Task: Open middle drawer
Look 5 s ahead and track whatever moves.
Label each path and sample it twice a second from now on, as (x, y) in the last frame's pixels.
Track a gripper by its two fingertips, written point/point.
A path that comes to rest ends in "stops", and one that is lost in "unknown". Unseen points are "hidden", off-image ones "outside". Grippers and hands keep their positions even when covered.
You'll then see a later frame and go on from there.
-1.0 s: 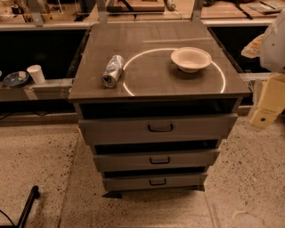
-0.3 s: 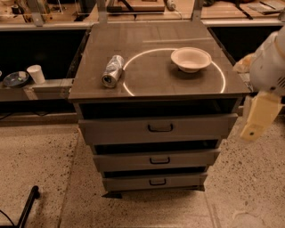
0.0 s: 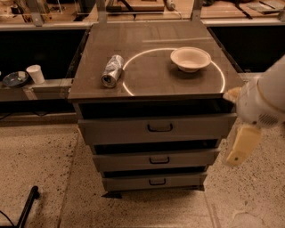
robot gripper with yellow fingers: (224, 96)/(229, 164) (215, 111)/(217, 176) (209, 124)/(213, 185) (203, 135)/(212, 192) (198, 146)/(212, 200) (190, 146)/(204, 199) (182, 148)/(196, 199) (174, 150)/(188, 199) (166, 152)/(180, 199) (161, 153)/(173, 198) (161, 151)/(171, 194)

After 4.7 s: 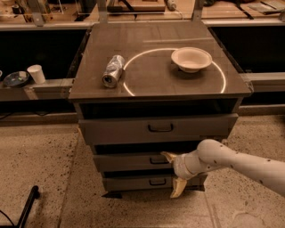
gray drawer with black handle: (157, 159) (157, 159) (157, 159) (157, 159) (157, 162) (157, 165) (157, 168) (158, 171) (158, 173) (159, 175) (159, 178)
robot gripper with yellow fingers: (161, 153)/(172, 197) (162, 149)/(171, 192) (162, 149)/(168, 186) (161, 150)/(164, 179) (161, 155)/(163, 178) (160, 159)/(164, 179) (159, 165)/(165, 188) (159, 173)/(165, 197) (159, 176)/(167, 202) (160, 180)/(168, 207) (164, 184)/(174, 212)

